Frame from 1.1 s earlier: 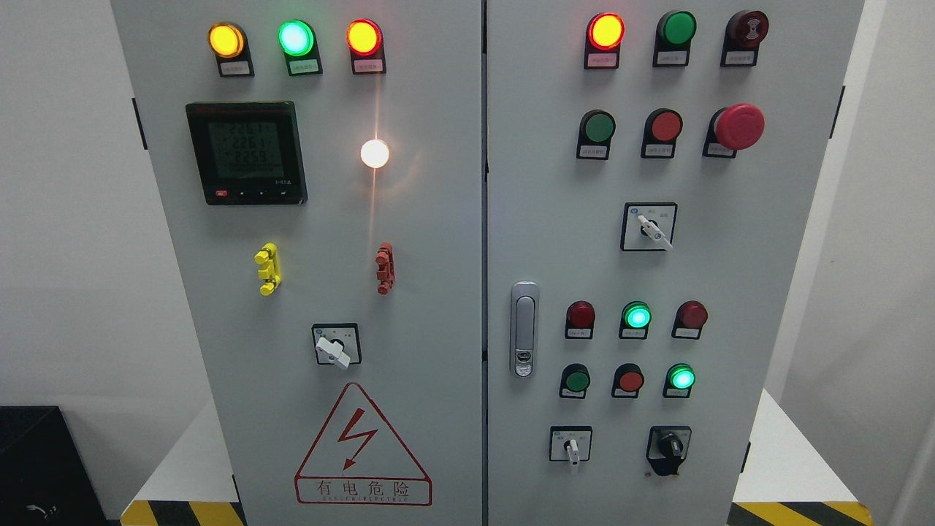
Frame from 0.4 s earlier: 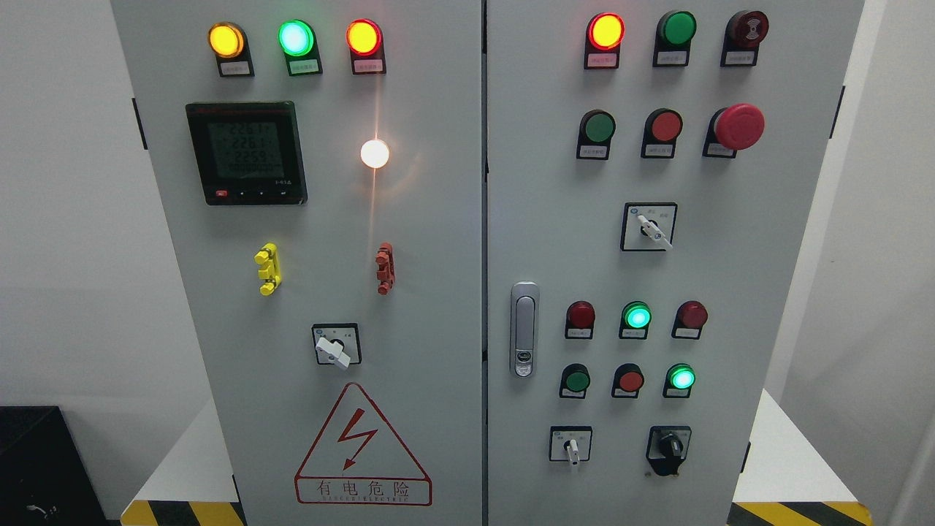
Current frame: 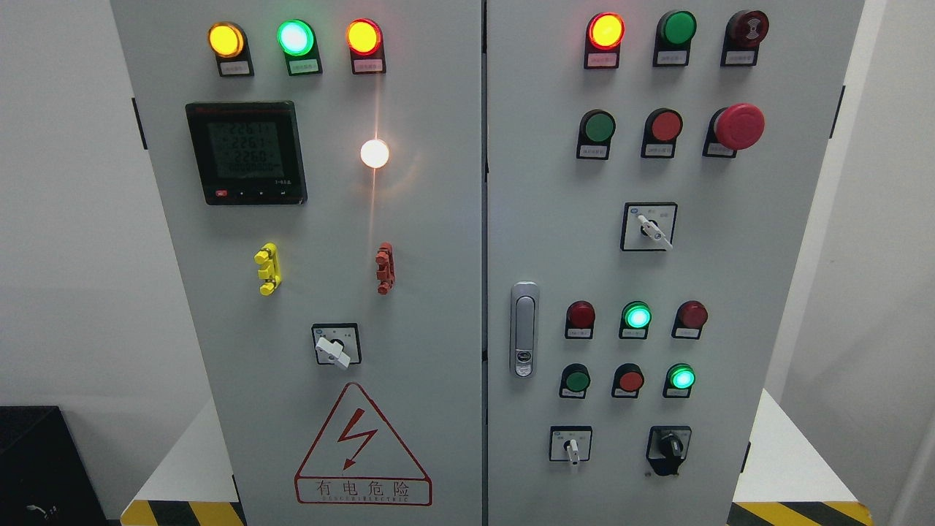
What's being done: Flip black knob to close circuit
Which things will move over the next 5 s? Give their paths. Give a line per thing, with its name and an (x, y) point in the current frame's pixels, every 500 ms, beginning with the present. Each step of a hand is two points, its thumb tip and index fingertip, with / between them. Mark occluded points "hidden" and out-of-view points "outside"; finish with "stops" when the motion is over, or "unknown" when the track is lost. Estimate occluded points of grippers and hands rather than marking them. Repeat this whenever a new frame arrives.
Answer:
right robot hand: outside outside outside outside outside outside outside outside (632, 495)/(689, 492) (637, 476)/(692, 474) (649, 468)/(706, 467)

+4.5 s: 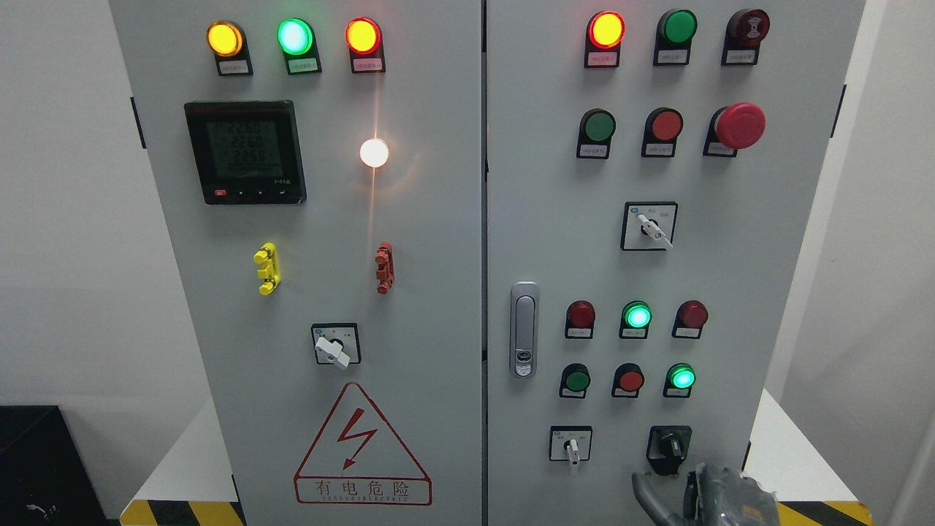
right robot hand: (637, 475)/(692, 473) (650, 468)/(706, 467) (660, 464)/(718, 463) (668, 465)/(726, 462) (675, 467)/(733, 462) (682, 469)/(739, 463) (679, 468)/(736, 462) (662, 462)/(724, 459) (648, 470)/(707, 467) (647, 487)/(705, 483) (653, 509)/(701, 501)

